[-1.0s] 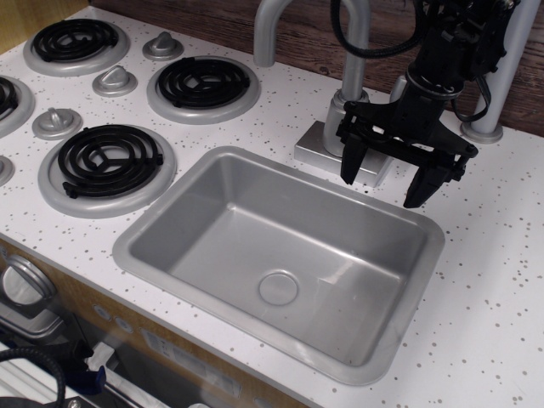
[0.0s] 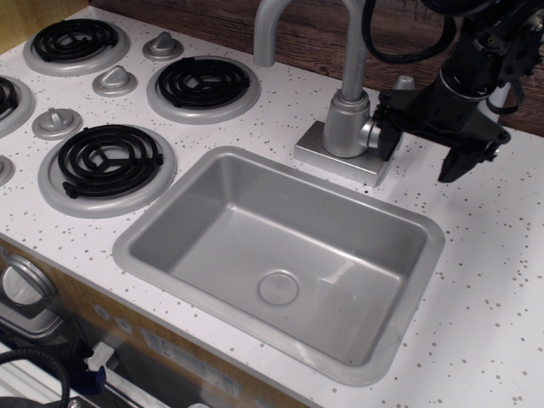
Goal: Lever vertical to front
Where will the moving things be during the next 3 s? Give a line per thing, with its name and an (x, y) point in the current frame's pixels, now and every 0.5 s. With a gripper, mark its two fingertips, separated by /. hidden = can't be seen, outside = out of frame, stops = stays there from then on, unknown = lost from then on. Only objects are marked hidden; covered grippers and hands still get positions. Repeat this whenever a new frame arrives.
silver faucet lever: (399, 110) (399, 110) (400, 110) (401, 109) (400, 109) (393, 119) (384, 141)
black gripper: (384, 160)/(442, 181) (390, 134)/(447, 157) (388, 103)/(445, 127) (385, 99)/(431, 118) (386, 100)/(416, 113) (376, 117)/(407, 129) (361, 156)/(394, 167)

